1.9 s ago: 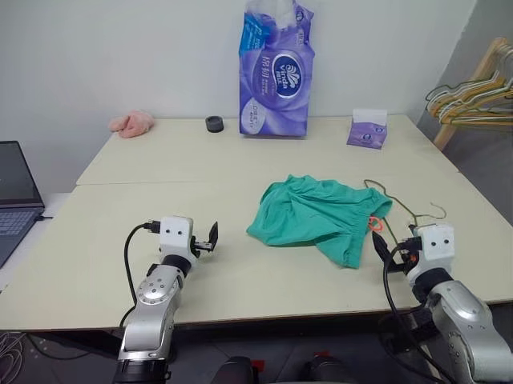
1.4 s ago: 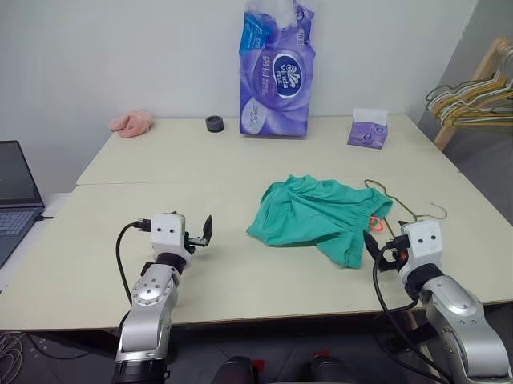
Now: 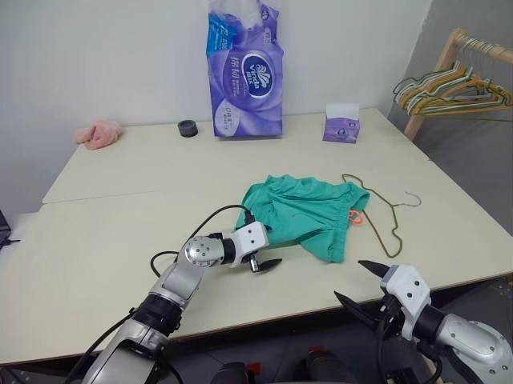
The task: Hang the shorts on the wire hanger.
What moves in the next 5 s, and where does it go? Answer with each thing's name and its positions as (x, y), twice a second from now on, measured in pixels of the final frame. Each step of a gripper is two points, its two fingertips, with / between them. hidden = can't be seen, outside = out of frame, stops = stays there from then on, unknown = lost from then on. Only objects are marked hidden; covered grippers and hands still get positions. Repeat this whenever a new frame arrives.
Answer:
green shorts: (305, 214) (305, 212) (304, 210) (303, 208) (290, 217) (274, 142) (262, 68) (258, 190) (256, 237) (263, 244) (270, 251)
olive wire hanger: (379, 212) (377, 212) (375, 212) (372, 211) (373, 211) (380, 207) (383, 204) (364, 200) (382, 210) stops
left gripper: (272, 229)/(282, 259) (267, 225)/(275, 246) (263, 221)/(267, 233) (256, 214)/(257, 218) (236, 250)/(238, 254) (202, 131)/(204, 134) outside (209, 250)/(211, 253) (204, 314)/(206, 317) (212, 325)/(215, 330) (224, 288)/(220, 325)
right gripper: (333, 291)/(358, 261) (322, 280)/(344, 255) (311, 269)/(331, 249) (304, 261)/(317, 250) (328, 245)/(330, 238) (317, 118)/(317, 113) outside (305, 197)/(305, 193) (319, 263)/(319, 260) (338, 272)/(338, 267) (356, 287)/(351, 249)

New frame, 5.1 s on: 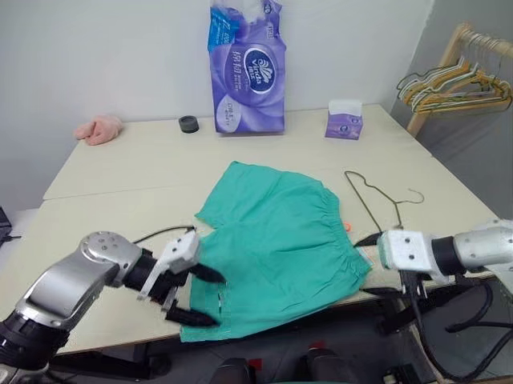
green shorts: (271, 252) (269, 255) (267, 257) (267, 257) (269, 258) (264, 260) stops
olive wire hanger: (383, 210) (380, 210) (377, 209) (378, 210) (386, 208) (331, 188) (286, 209) (277, 214) (279, 216) (290, 226) (298, 235)
left gripper: (226, 281)/(220, 324) (271, 190)/(285, 229) (278, 185)/(287, 226) (280, 187)/(288, 230) (264, 183)/(276, 219) (219, 146)/(237, 168) (225, 209)/(232, 231) (230, 233)/(232, 244) (235, 242)/(237, 248) (241, 245)/(243, 251) (247, 248)/(248, 254)
right gripper: (360, 290)/(354, 246) (375, 218)/(402, 201) (382, 229)/(403, 213) (383, 234)/(395, 226) (390, 232)/(393, 229) (368, 210)/(369, 207) (333, 212)/(334, 209) (325, 215)/(325, 212) (327, 229)/(324, 217) (345, 240)/(348, 216) (341, 263)/(346, 238)

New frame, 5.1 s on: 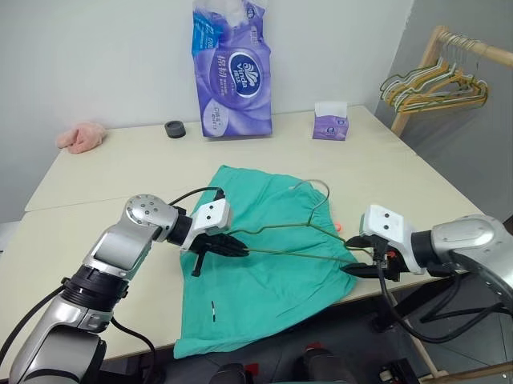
green shorts: (261, 260) (261, 260) (261, 260) (261, 260) (261, 260) (261, 261) (261, 261) (251, 265) stops
olive wire hanger: (300, 237) (302, 240) (305, 242) (304, 239) (319, 240) (347, 244) (374, 247) (351, 257) (362, 234) (354, 232) (347, 226)
left gripper: (248, 248)/(249, 254) (248, 249)/(250, 256) (251, 250)/(253, 257) (257, 247)/(257, 257) (256, 236)/(257, 251) (250, 223)/(254, 240) (243, 210)/(250, 229) (240, 206)/(249, 224) (240, 202)/(249, 220) stops
right gripper: (339, 268)/(344, 244) (344, 274)/(349, 241) (342, 277)/(349, 242) (342, 271)/(345, 260) (355, 277)/(358, 272) (380, 288)/(382, 284) (404, 300)/(406, 295) (386, 293)/(387, 288) (387, 289)/(390, 285) (375, 282)/(377, 279) (362, 269)/(364, 266)

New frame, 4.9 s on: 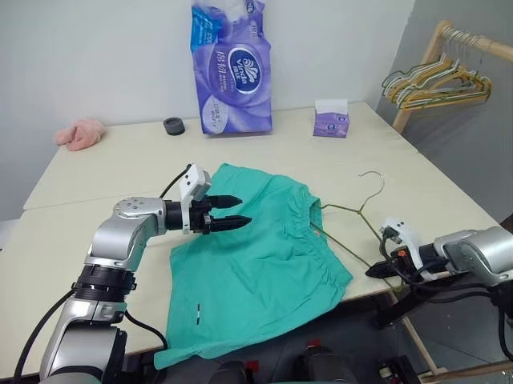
green shorts: (252, 265) (248, 264) (244, 263) (242, 265) (240, 270) (239, 270) (239, 270) (237, 271) (235, 272) (243, 270) (261, 270)
olive wire hanger: (349, 229) (330, 220) (308, 214) (292, 215) (282, 219) (278, 219) (278, 217) (273, 206) (271, 198) (268, 200) (260, 212)
left gripper: (243, 201)/(252, 219) (241, 183)/(250, 207) (239, 163)/(247, 192) (249, 178)/(248, 212) (253, 196)/(250, 227) (240, 207)/(249, 226) (246, 220)/(250, 226) (242, 215)/(245, 219) (240, 210)/(242, 213) (236, 213)/(238, 216) (227, 226)/(229, 230)
right gripper: (365, 274)/(367, 270) (350, 259)/(352, 256) (335, 247)/(337, 243) (326, 241)/(329, 237) (319, 239)/(321, 235) (326, 236)/(329, 227) (364, 223)/(368, 194) (336, 247)/(350, 226) (306, 265)/(322, 255) (316, 257)/(320, 253) (347, 236)/(350, 233)

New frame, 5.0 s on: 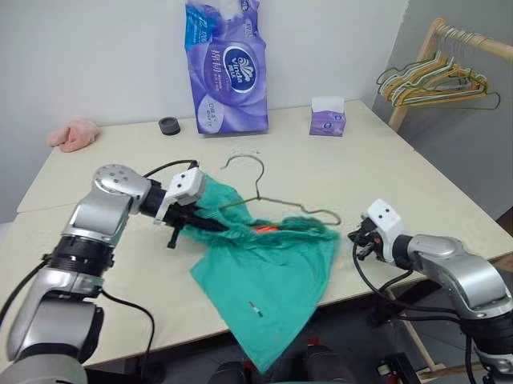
green shorts: (261, 270) (259, 271) (260, 271) (260, 270) (261, 269) (264, 268) (266, 267) (270, 266) (277, 264) (283, 263) (283, 263)
olive wire hanger: (260, 212) (259, 217) (264, 194) (265, 189) (260, 198) (253, 208) (250, 214) (251, 217) (265, 219) (275, 221) (280, 223)
left gripper: (227, 226)/(229, 230) (227, 227)/(229, 231) (236, 211)/(237, 214) (236, 208)/(238, 211) (230, 215)/(231, 218) (222, 223)/(224, 226) (217, 228)/(220, 231) (217, 231)/(220, 234) (230, 232)/(232, 235) (239, 231)/(242, 234) (244, 234)/(247, 237)
right gripper: (347, 236)/(350, 233) (347, 232)/(350, 229) (320, 234)/(337, 218) (306, 235)/(322, 222) (317, 232)/(323, 226) (325, 228)/(328, 224) (330, 225)/(332, 222) (334, 221)/(337, 217) (335, 221)/(340, 207) (341, 239)/(348, 208) (333, 246)/(341, 215)

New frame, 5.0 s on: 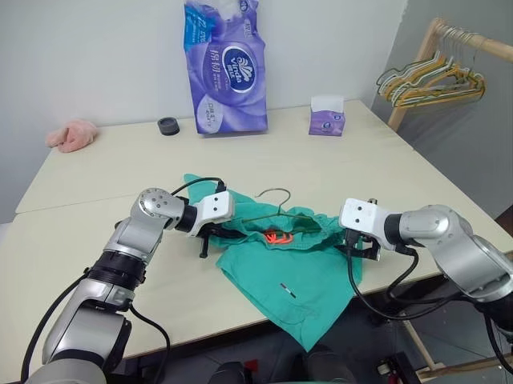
green shorts: (283, 263) (283, 263) (285, 262) (297, 264) (301, 264) (302, 266) (304, 265) (304, 265) (307, 266) (341, 252) (435, 221)
olive wire hanger: (280, 223) (281, 226) (283, 228) (297, 217) (301, 216) (304, 218) (307, 221) (304, 221) (316, 226) (388, 190) (477, 157)
left gripper: (244, 234)/(247, 237) (244, 234)/(247, 238) (247, 234)/(249, 238) (236, 200)/(237, 218) (230, 204)/(236, 227) (231, 210)/(235, 216) (229, 211)/(232, 217) (233, 201)/(235, 218) (224, 174)/(234, 197) (300, 199)/(305, 230) (367, 159)/(378, 194)
right gripper: (333, 246)/(341, 215) (321, 246)/(323, 225) (325, 241)/(326, 236) (344, 245)/(346, 240) (346, 248)/(348, 244) (347, 251)/(349, 247) (351, 253)/(353, 250) (346, 252)/(348, 249) (355, 267)/(357, 264) (396, 253)/(398, 250) outside

